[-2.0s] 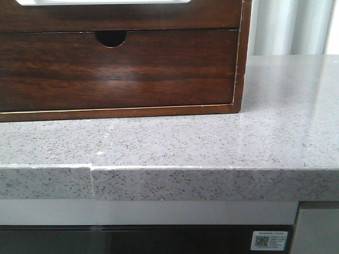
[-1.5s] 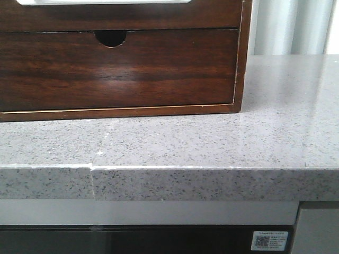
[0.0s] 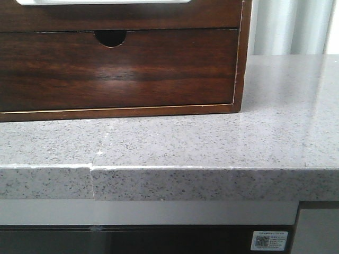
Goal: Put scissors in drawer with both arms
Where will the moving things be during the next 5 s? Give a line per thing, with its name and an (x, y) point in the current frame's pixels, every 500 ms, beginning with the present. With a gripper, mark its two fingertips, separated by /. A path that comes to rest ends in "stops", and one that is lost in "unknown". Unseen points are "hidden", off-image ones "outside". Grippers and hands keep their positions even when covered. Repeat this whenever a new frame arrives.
dark wooden drawer with white handle: (120, 14) (120, 14) (120, 14) (120, 14) (120, 14) (120, 14) (120, 14) (120, 14) (124, 15) (131, 18) (140, 21)
left gripper: outside outside outside outside outside (33, 28)/(29, 20) (46, 14)/(41, 8) (51, 4)/(46, 1) (52, 2)/(49, 0) outside outside

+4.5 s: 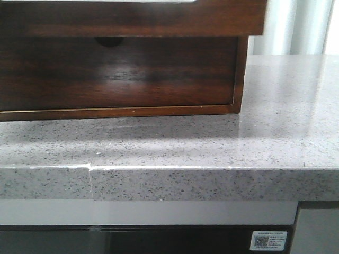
dark wooden drawer with white handle: (131, 18) (140, 21) (142, 25) stops

